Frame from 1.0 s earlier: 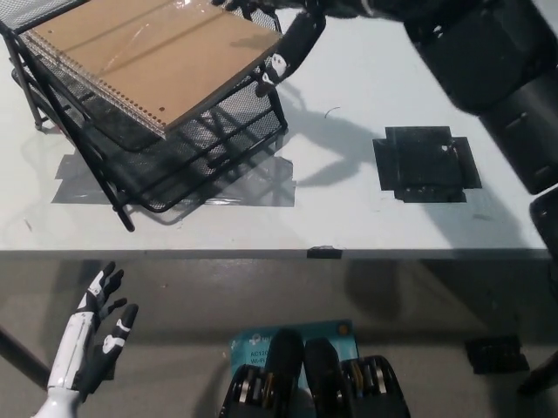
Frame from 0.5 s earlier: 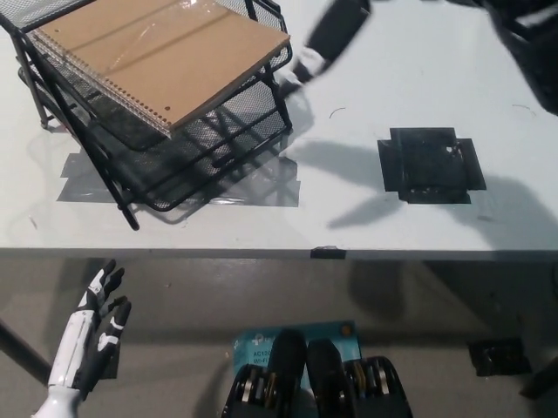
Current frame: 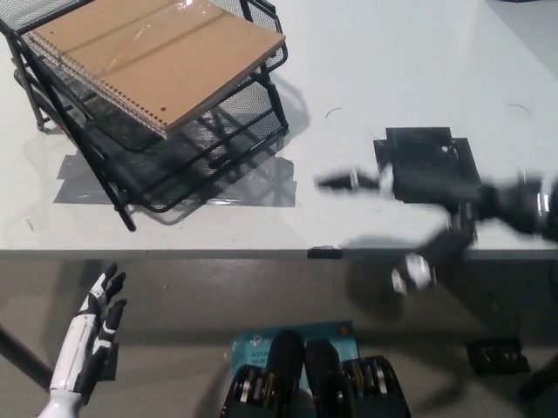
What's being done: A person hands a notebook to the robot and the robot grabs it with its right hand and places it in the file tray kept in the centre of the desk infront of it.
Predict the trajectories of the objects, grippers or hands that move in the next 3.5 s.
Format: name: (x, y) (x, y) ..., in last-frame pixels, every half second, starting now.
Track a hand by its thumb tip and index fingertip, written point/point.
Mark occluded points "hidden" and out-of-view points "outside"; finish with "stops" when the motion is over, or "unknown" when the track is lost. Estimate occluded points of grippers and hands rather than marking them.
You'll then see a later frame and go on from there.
left robot hand: (123, 300)/(123, 273) (126, 333)/(139, 302) (128, 358)/(147, 325) (128, 364)/(149, 332) (125, 361)/(146, 329) (127, 364)/(144, 327) (130, 358)/(143, 320) (131, 351)/(143, 316)
right robot hand: (400, 289)/(317, 183) (365, 368)/(330, 308) (381, 388)/(366, 348) (417, 376)/(403, 336) (429, 371)/(416, 331) (428, 370)/(415, 329) (420, 362)/(407, 320) (418, 360)/(404, 319)

